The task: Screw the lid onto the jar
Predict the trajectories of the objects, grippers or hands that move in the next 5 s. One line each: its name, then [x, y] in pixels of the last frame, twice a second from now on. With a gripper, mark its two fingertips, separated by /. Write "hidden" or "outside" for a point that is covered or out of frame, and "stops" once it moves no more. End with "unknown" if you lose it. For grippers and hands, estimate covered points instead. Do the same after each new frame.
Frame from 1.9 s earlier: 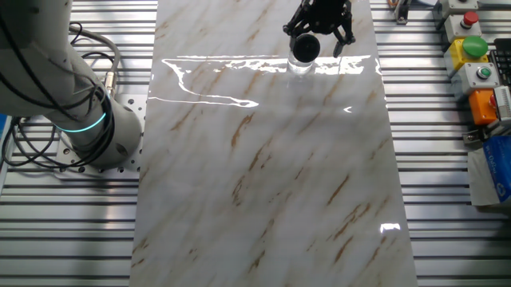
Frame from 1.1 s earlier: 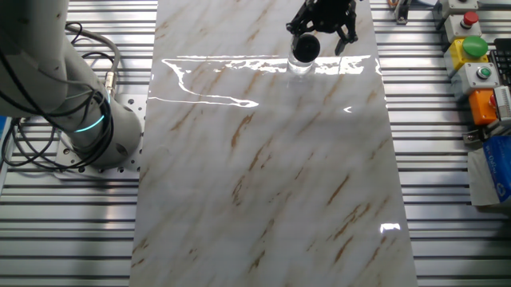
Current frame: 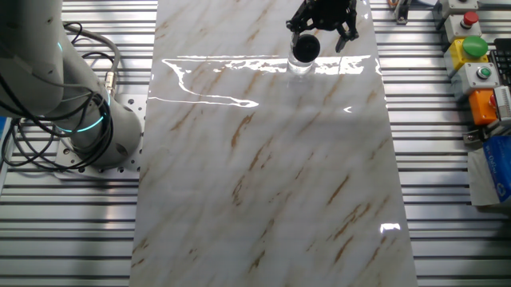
gripper: [296, 45]/[336, 51] [296, 44]/[336, 51] [295, 44]/[336, 52] [295, 43]/[336, 52] [295, 43]/[336, 52] [283, 48]/[326, 56] [284, 52]/[326, 62] [290, 55]/[323, 65] [295, 51]/[327, 64] [298, 46]/[324, 60] [303, 48]/[319, 57]

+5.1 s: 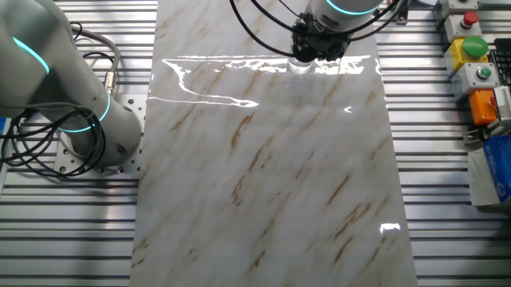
gripper: [303, 48]/[319, 57] [303, 48]/[319, 57] [303, 48]/[319, 57] [303, 48]/[319, 57] [305, 48]/[319, 56] [307, 47]/[316, 53] [307, 47]/[316, 52] [307, 46]/[316, 51] [306, 43]/[315, 49] [305, 41]/[314, 46] [305, 38]/[314, 43]

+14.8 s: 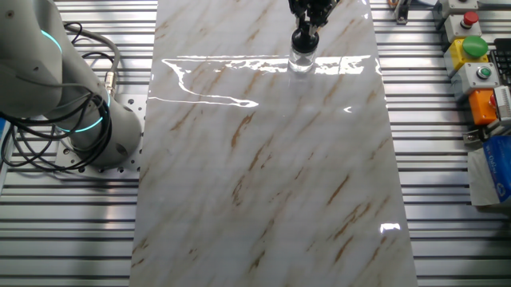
gripper: [302, 28]/[310, 33] [303, 28]/[311, 32] [302, 28]/[311, 33] [298, 24]/[318, 34] [296, 22]/[329, 37] [297, 28]/[333, 46] [292, 29]/[327, 47] [289, 29]/[323, 47] stops

